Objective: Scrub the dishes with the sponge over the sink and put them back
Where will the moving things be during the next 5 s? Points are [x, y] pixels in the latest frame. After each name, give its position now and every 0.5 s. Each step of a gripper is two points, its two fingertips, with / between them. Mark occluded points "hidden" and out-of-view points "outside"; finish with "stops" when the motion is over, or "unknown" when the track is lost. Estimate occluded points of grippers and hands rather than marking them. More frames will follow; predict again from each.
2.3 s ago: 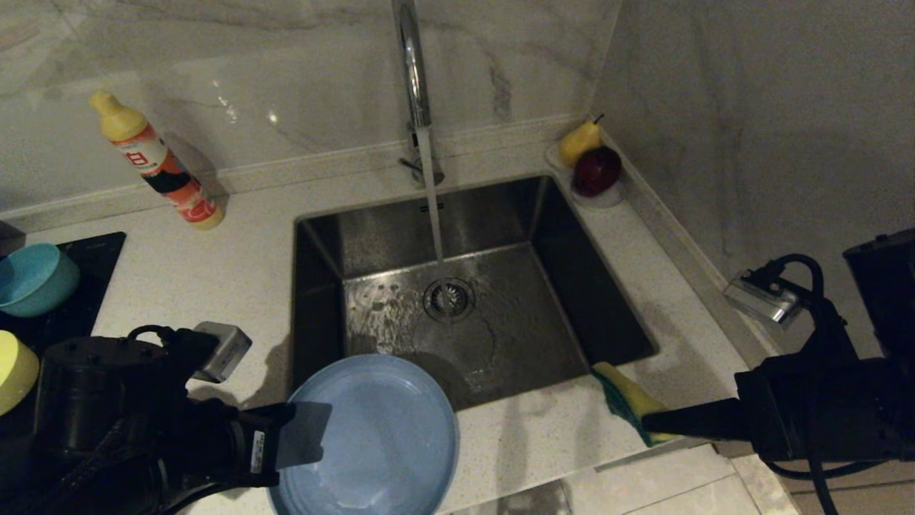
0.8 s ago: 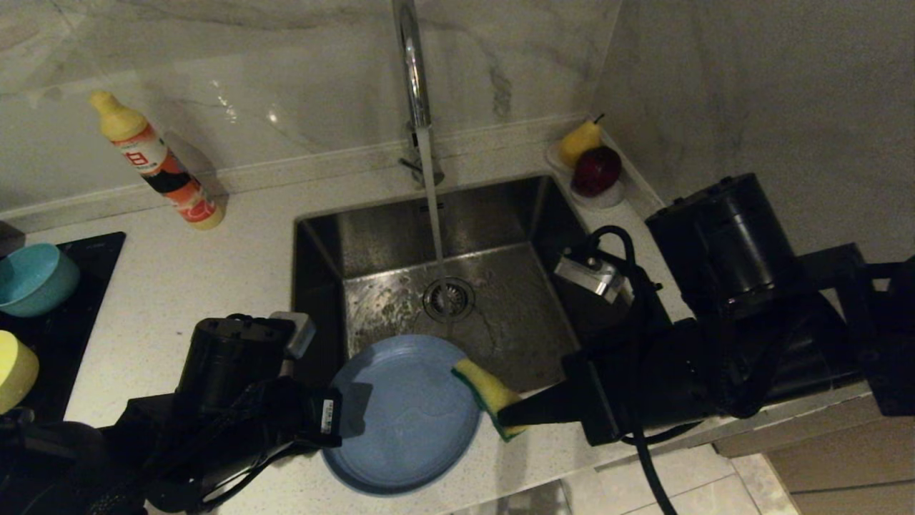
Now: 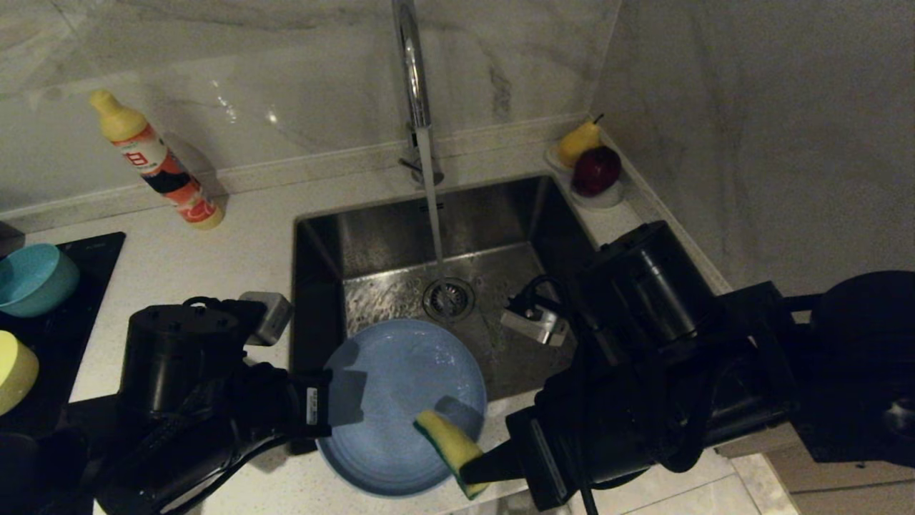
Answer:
blue plate: [400, 406] [405, 427] [410, 442] [412, 450] [413, 459] [415, 466] [418, 463] [416, 469] [411, 475] [412, 475] [420, 463]
yellow and green sponge: [452, 451] [436, 467] [427, 475] [427, 459] [426, 443] [424, 428] [402, 440] [409, 428] [430, 406] [446, 416] [434, 437]
robot's left gripper: [323, 375]/[324, 376] [327, 398]/[328, 398] [329, 416]/[330, 416] [330, 418]/[331, 418] [332, 433]/[333, 433] [332, 439]/[333, 440] [335, 433]/[336, 434] [335, 440]/[335, 441] [327, 449]/[328, 449] [328, 448]/[329, 448] [343, 423]/[344, 424]
robot's right gripper: [458, 485]/[460, 485] [440, 503]/[441, 502] [428, 509]/[430, 509] [416, 486]/[418, 485] [430, 443]/[432, 443] [419, 434]/[420, 434] [384, 464]/[386, 463] [395, 448]/[396, 448] [438, 407]/[439, 407] [470, 427]/[471, 427] [445, 465]/[447, 464]

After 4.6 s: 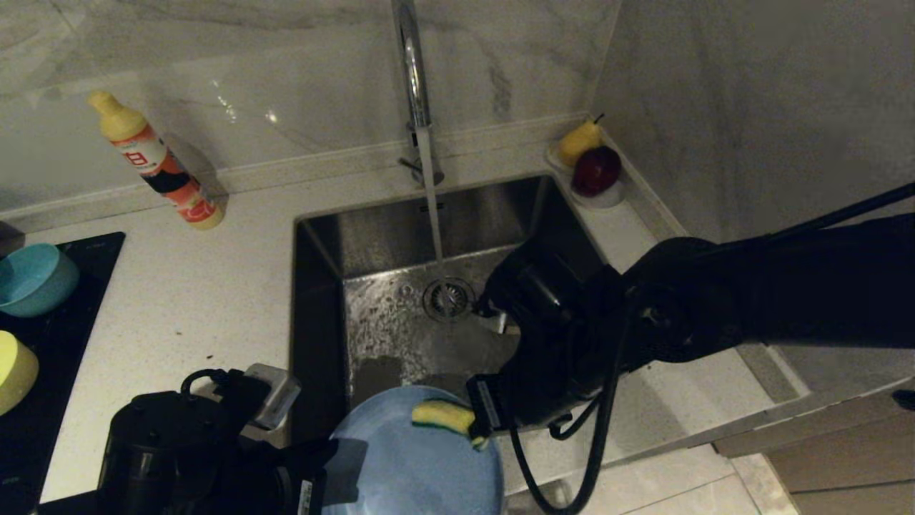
yellow and green sponge: [449, 422] [430, 441] [408, 456] [394, 463] [411, 440] [429, 416] [430, 417] [410, 453] [396, 477] [399, 485] [404, 476]
robot's left gripper: [330, 444]/[331, 444] [343, 426]/[344, 427] [336, 442]/[337, 442] [332, 444]/[333, 445] [334, 438]/[335, 438] [332, 443]/[333, 443] [331, 442]/[332, 443] [331, 442]/[332, 442] [331, 442]/[332, 443] [329, 445]/[330, 446] [326, 449]/[326, 450]
robot's right gripper: [468, 441]/[469, 441] [437, 472]/[439, 471] [402, 496]/[403, 496] [397, 494]/[399, 494] [416, 450]/[418, 450] [435, 421]/[437, 421] [452, 434]/[454, 434] [408, 489]/[410, 489] [395, 507]/[397, 507] outside [408, 492]/[409, 492]

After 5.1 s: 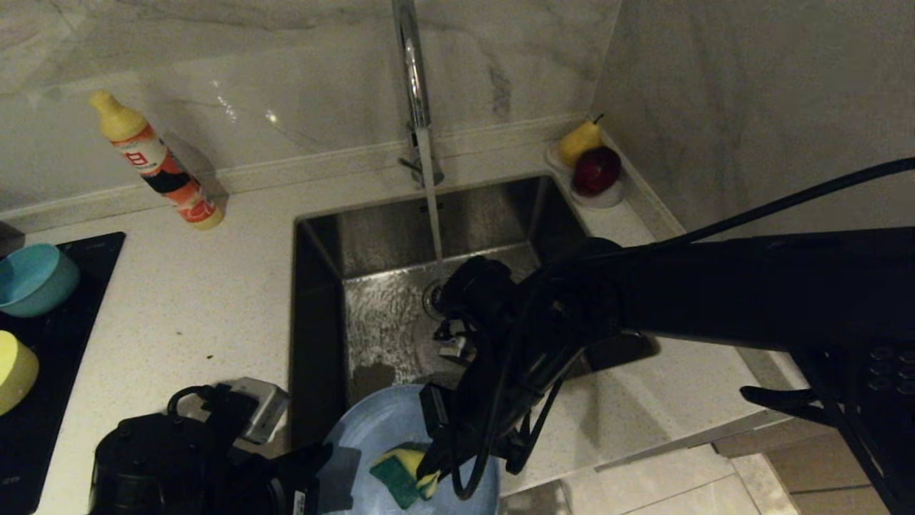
blue plate: [407, 475] [404, 481] [402, 484] [405, 481] [406, 480] [405, 484] [406, 484] [405, 484] [407, 468] [408, 424] [410, 363]
yellow and green sponge: [405, 475] [429, 447] [439, 440] [429, 456] [392, 469] [397, 441] [426, 414] [445, 426] [464, 421] [502, 388] [565, 355]
robot's left gripper: [325, 449]/[326, 450] [319, 455]/[320, 455] [318, 457]/[319, 458] [325, 444]/[326, 444] [323, 452]/[324, 452] [320, 458]/[321, 459] [317, 465]/[318, 466] [319, 462]/[320, 463] [320, 453]/[321, 454] [317, 401]/[318, 401] [325, 337]/[326, 337]
robot's right gripper: [411, 489]/[413, 490] [441, 453]/[443, 453] [450, 445]/[452, 445] [443, 476]/[445, 476] [396, 488]/[397, 488] [409, 433]/[410, 433] [447, 418]/[448, 418] [455, 439]/[457, 439] [462, 465]/[464, 466] [509, 378]/[511, 379] [591, 328]/[592, 329]

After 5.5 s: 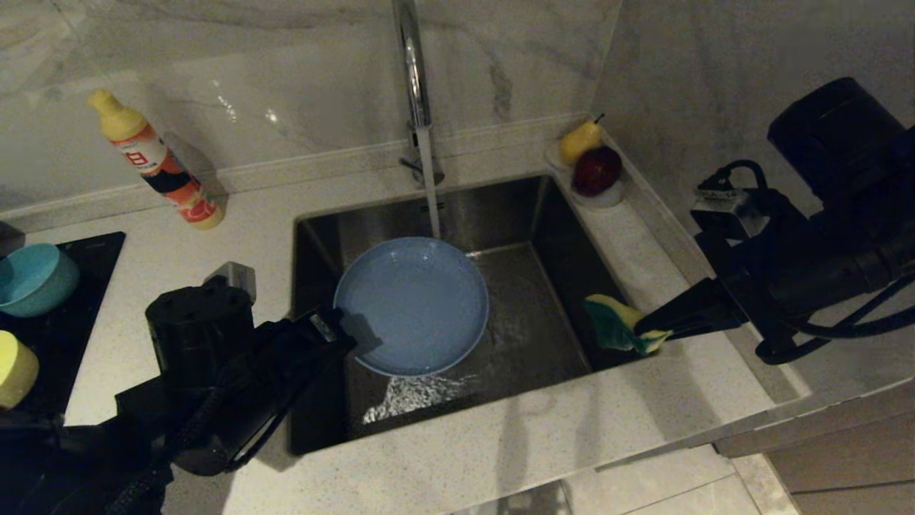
blue plate: [412, 306] [425, 301] [429, 318] [428, 347] [427, 376] stops
yellow and green sponge: [623, 325] [624, 346] [624, 357] [624, 363] [623, 369] [629, 374] [645, 381] [669, 392] [697, 377] [706, 352] [695, 336]
robot's left gripper: [333, 315]/[334, 315] [355, 304]/[356, 304] [371, 310]/[372, 309] [382, 325]/[383, 324] [364, 323]/[365, 323] [312, 279]/[313, 279] [301, 317]/[302, 317] [278, 339]/[279, 339] [254, 345]/[255, 344] [244, 341]/[245, 340] [247, 341]/[248, 341]
robot's right gripper: [637, 336]/[638, 337] [636, 362]/[637, 363] [642, 371]/[643, 372] [644, 382]/[645, 383] [639, 384]/[639, 385] [644, 391]/[645, 392] [661, 402]/[662, 403] [684, 411]/[685, 412] [715, 396]/[717, 396] [736, 366]/[737, 367] [724, 346]/[725, 345]

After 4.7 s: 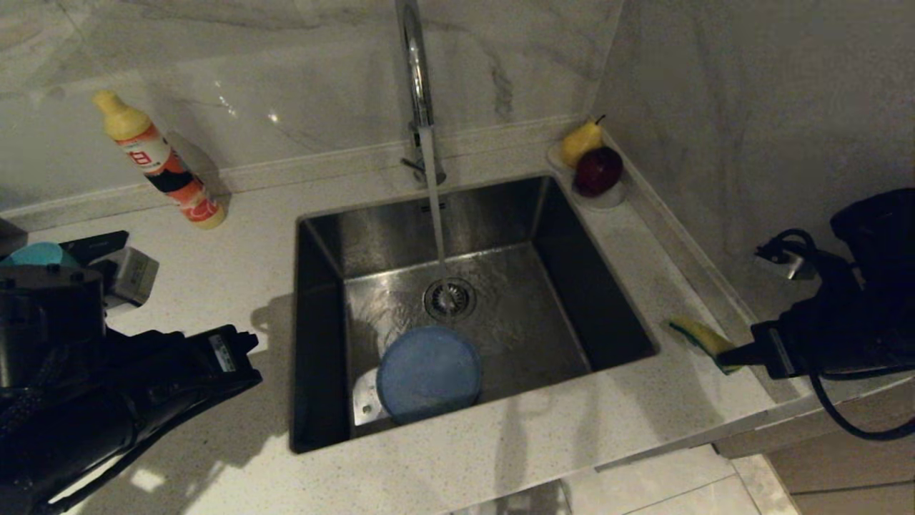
yellow and green sponge: [705, 343] [690, 334] [683, 343] [676, 344] [685, 326] [689, 319] [682, 315] [672, 317] stops
robot's left gripper: [247, 340]/[248, 339] [247, 339]/[248, 339] [248, 342]/[249, 342] [246, 343]/[247, 343] [245, 339]/[247, 339] [253, 345]/[254, 344] [259, 342]/[260, 342] [257, 347]/[258, 347] [258, 347]/[259, 347] [254, 354]/[255, 354] [243, 362]/[244, 361]
robot's right gripper: [734, 358]/[735, 358] [723, 348]/[724, 348] [707, 361]/[708, 360] [705, 362]/[706, 362] [715, 346]/[716, 345] [714, 338]/[716, 337] [705, 339]/[706, 338] [691, 342]/[692, 341] [678, 351]/[701, 332] [674, 360]/[718, 324] [685, 301]/[721, 280]

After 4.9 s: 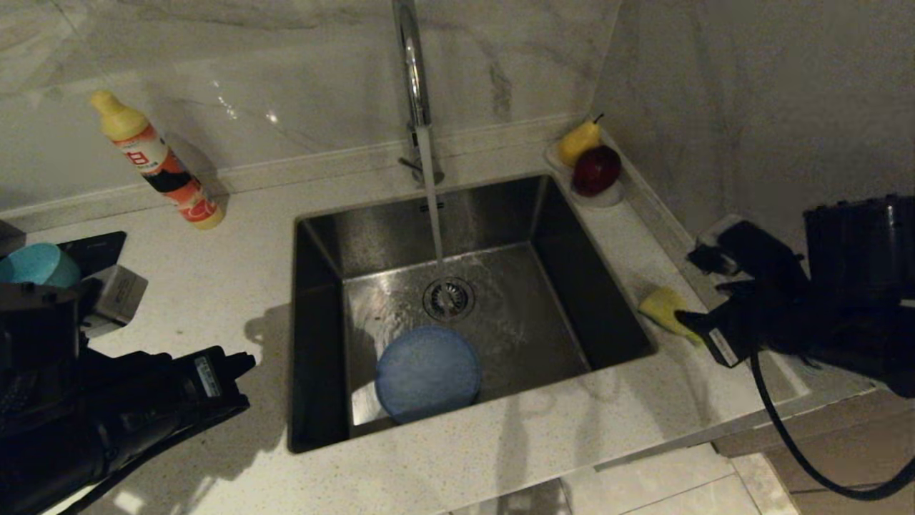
robot's left gripper: [245, 361]/[246, 360] [224, 379]/[226, 379] [208, 409]/[210, 409] [183, 429]/[184, 428] [173, 423]/[174, 423] [172, 417]/[173, 416] [172, 414]/[173, 414] [175, 422]/[176, 422] [158, 430]/[159, 430] [144, 442]/[145, 442] [139, 453]/[140, 453]
robot's right gripper: [682, 314]/[720, 290] [768, 214]/[770, 213] outside outside outside outside outside outside outside stops

